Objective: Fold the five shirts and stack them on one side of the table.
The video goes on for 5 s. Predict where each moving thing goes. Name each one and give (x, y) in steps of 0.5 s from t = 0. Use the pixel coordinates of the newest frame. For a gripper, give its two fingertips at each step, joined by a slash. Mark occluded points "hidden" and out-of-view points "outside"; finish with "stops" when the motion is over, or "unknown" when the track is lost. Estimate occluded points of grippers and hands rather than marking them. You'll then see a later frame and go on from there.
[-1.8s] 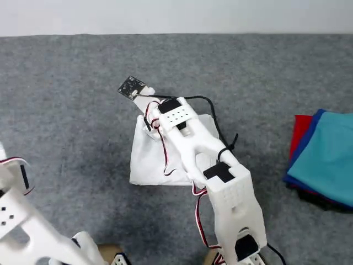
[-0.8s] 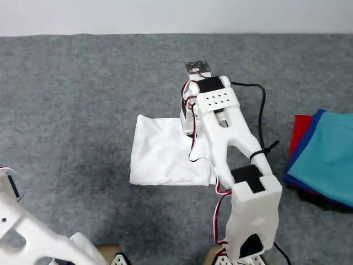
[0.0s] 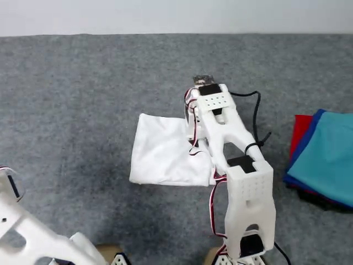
white folded shirt: (175, 150) (206, 141) (207, 135) (206, 134) (206, 134) (206, 134) (207, 133) (217, 129) (252, 122) (293, 126) (334, 130)
right gripper: (200, 146)/(213, 144) (226, 135)/(235, 129) (227, 129)/(233, 121) (220, 130)/(232, 128) (213, 132)/(232, 138) (206, 134)/(233, 149) (205, 134)/(228, 147) (220, 128)/(228, 133) (255, 117)/(262, 119) (299, 122)/(306, 124) (343, 127)/(350, 130)

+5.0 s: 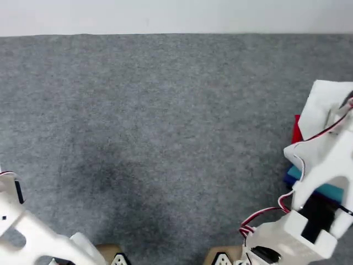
white folded shirt: (334, 130) (336, 147) (337, 150) (336, 152) (334, 154) (332, 154) (333, 151) (333, 150) (338, 146) (340, 144) (338, 148)
right gripper: (343, 127)/(350, 130) outside outside outside outside (324, 147)/(333, 149) (332, 141)/(340, 144) outside outside outside outside

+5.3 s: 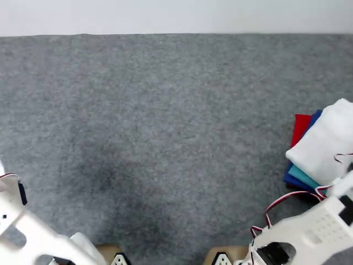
left gripper: outside outside outside outside outside outside outside (34, 177)/(41, 176) (47, 174)/(54, 173) (65, 167)/(72, 166) (88, 168)/(95, 168)
right gripper: outside outside (314, 155)/(323, 157) (325, 145)/(333, 147) (336, 135)/(343, 138) outside outside (317, 146)/(323, 148) (291, 159)/(298, 161) (270, 169)/(277, 172) (254, 178)/(260, 180)

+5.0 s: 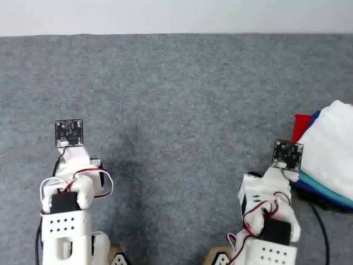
left gripper: (88, 168)/(95, 168) (100, 174)/(107, 175) (104, 180)/(110, 182) (106, 187)/(112, 188) stops
right gripper: (254, 178)/(260, 180) (250, 186)/(257, 188) (249, 193)/(256, 194) (249, 199)/(256, 200) stops

